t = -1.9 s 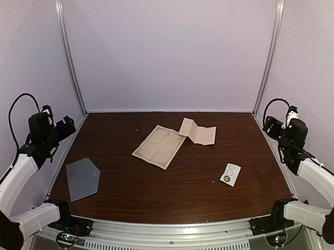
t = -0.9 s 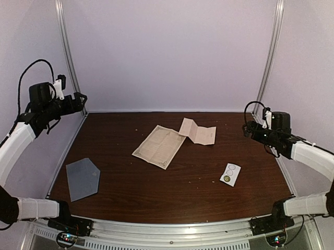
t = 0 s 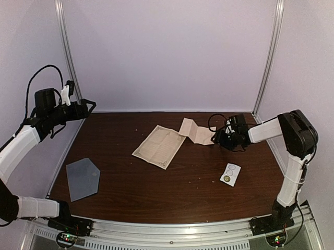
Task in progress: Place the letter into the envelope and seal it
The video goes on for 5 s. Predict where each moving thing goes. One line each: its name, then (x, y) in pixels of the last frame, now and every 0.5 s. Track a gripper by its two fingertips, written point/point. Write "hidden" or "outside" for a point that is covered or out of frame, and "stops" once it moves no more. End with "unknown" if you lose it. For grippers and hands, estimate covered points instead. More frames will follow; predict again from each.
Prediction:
creased cream letter: (197, 132) (197, 132) (196, 132) (204, 124) (183, 125) (172, 123) (172, 122) (168, 123) (168, 125) (165, 128) (164, 135)
robot's left gripper: (82, 107)/(96, 104) (82, 107)/(96, 104) (82, 107)/(96, 104) (95, 109)/(108, 109) (130, 120)/(138, 125) (139, 119)/(141, 125) (150, 125)/(149, 129) (151, 127)/(151, 127) (148, 127)/(148, 127) (150, 127)/(150, 127) (153, 129)/(153, 130)
robot's right gripper: (212, 139)/(220, 143) (210, 137)/(215, 141) (210, 138)/(210, 138) (212, 120)/(212, 120) (195, 126)/(195, 126) (197, 122)/(197, 122) (198, 120)/(198, 120) (199, 117)/(201, 110) (209, 96)/(218, 95) (190, 118)/(200, 116) (179, 126)/(181, 120)

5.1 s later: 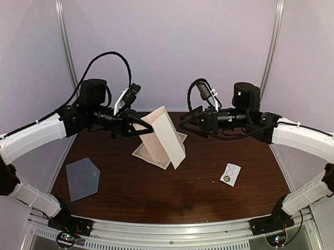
creased cream letter: (163, 136) (160, 137) (159, 137) (162, 135) (166, 138) (169, 141) stops
robot's left gripper: (153, 130)/(153, 130) (153, 131)/(153, 131) (153, 132)/(153, 132) (155, 125)/(152, 135) (139, 103)/(141, 121) (163, 126)/(162, 139) (164, 136)/(164, 136) (164, 135)/(164, 135) (164, 136)/(164, 136) (162, 134)/(162, 134) (163, 137)/(163, 137)
robot's right gripper: (179, 125)/(180, 119) (172, 132)/(172, 126) (169, 133)/(168, 131) (173, 128)/(173, 128) (182, 129)/(182, 129) (177, 138)/(177, 138) (176, 139)/(176, 139) (183, 148)/(184, 147) (185, 150)/(186, 148) (188, 151)/(188, 151) (175, 146)/(177, 143)

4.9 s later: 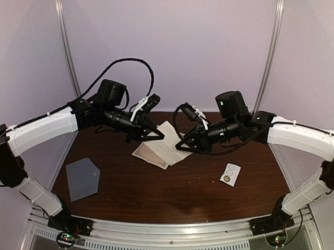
creased cream letter: (168, 144) (172, 135) (174, 122) (174, 119) (172, 124) (171, 124) (169, 129) (168, 128) (168, 120) (168, 117) (172, 118)
robot's left gripper: (163, 137)/(163, 137) (156, 125)/(161, 138) (150, 113)/(155, 117) (160, 119)/(164, 121) (165, 119)/(168, 121) (166, 118)/(166, 118) (164, 123)/(164, 123) (164, 123)/(164, 127) (167, 128)/(167, 133) (168, 135)/(168, 135) (168, 135)/(168, 136)
robot's right gripper: (177, 147)/(179, 143) (175, 136)/(175, 136) (180, 122)/(180, 122) (172, 122)/(172, 122) (170, 128)/(170, 128) (169, 129)/(172, 127) (171, 132)/(179, 123) (168, 135)/(168, 135) (166, 126)/(166, 126) (168, 120)/(169, 118) (170, 113)/(170, 113)

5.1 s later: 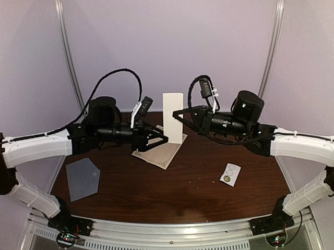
creased cream letter: (173, 118) (186, 122) (193, 124) (193, 124) (194, 125) (194, 128) (187, 141) (183, 141) (182, 142) (182, 146) (181, 156)
beige sheet with ornate border: (160, 147) (160, 147) (160, 147) (160, 147) (160, 147) (160, 147) (160, 147) (160, 147) (161, 147) (168, 146) (171, 147)
grey-blue envelope: (82, 179) (82, 179) (83, 178) (86, 177) (101, 176) (120, 176) (120, 176) (120, 176) (125, 176) (143, 176) (148, 175)
robot's left gripper: (163, 133)/(167, 140) (102, 157)/(116, 151) (82, 167)/(99, 159) (86, 169)/(102, 162) (115, 171)/(130, 168) (150, 165)/(165, 167) (105, 172)/(120, 165) (89, 180)/(103, 170) (96, 175)/(109, 167) (119, 172)/(132, 169) (118, 177)/(131, 172)
robot's right gripper: (174, 113)/(174, 113) (192, 117)/(192, 117) (194, 119)/(194, 119) (194, 120)/(194, 120) (195, 120)/(195, 120) (196, 122)/(196, 122) (187, 137)/(187, 137) (183, 136)/(183, 136) (182, 138)/(182, 138) (182, 141)/(182, 141) (181, 154)/(181, 154)

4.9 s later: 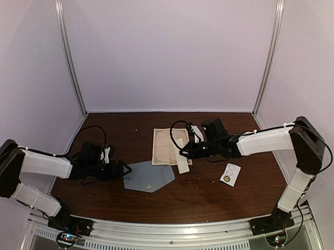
creased cream letter: (181, 156) (179, 160) (179, 162) (180, 162) (180, 162) (184, 150) (189, 145) (193, 142) (196, 141) (198, 139) (202, 138)
grey-blue envelope: (148, 176) (149, 175) (150, 174) (153, 172) (152, 167) (131, 153) hidden hidden hidden hidden (168, 187)
robot's left gripper: (119, 174)/(132, 170) (123, 187)/(133, 179) (126, 185)/(136, 177) (129, 180)/(133, 176) (130, 179)/(130, 178) (116, 147)/(116, 147) (125, 143)/(125, 143) (133, 155)/(134, 155) (146, 170)/(146, 170) (154, 190)/(154, 190) (156, 191)/(158, 210)
robot's right gripper: (181, 152)/(181, 152) (179, 157)/(179, 157) (179, 159)/(179, 159) (179, 160)/(179, 160) (179, 160)/(179, 160) (184, 144)/(184, 144) (189, 140)/(189, 140) (194, 138)/(194, 138) (196, 135)/(196, 135) (198, 135)/(198, 135) (203, 132)/(203, 132)

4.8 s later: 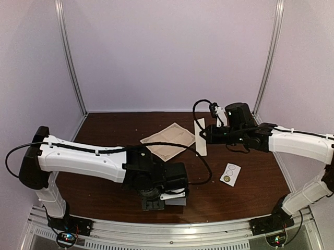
creased cream letter: (200, 137) (205, 140) (200, 141) (194, 143) (189, 144) (186, 146) (170, 161) (152, 178) (153, 184) (151, 184) (150, 186)
robot's left gripper: (156, 195)/(157, 204) (146, 174)/(157, 192) (151, 145)/(165, 151) (171, 140)/(177, 147) (181, 142)/(184, 146) (184, 144)/(184, 144) (158, 157)/(158, 157) (151, 176)/(151, 176) (151, 182)/(152, 182) (149, 182)/(150, 182) (149, 185)/(149, 185)
robot's right gripper: (201, 133)/(201, 133) (205, 136)/(205, 136) (199, 143)/(199, 143) (195, 139)/(195, 139) (189, 140)/(189, 140) (187, 140)/(187, 138) (188, 142)/(198, 142) (184, 159)/(196, 160) (181, 171)/(192, 172) (180, 180)/(190, 181) (177, 182)/(187, 183)

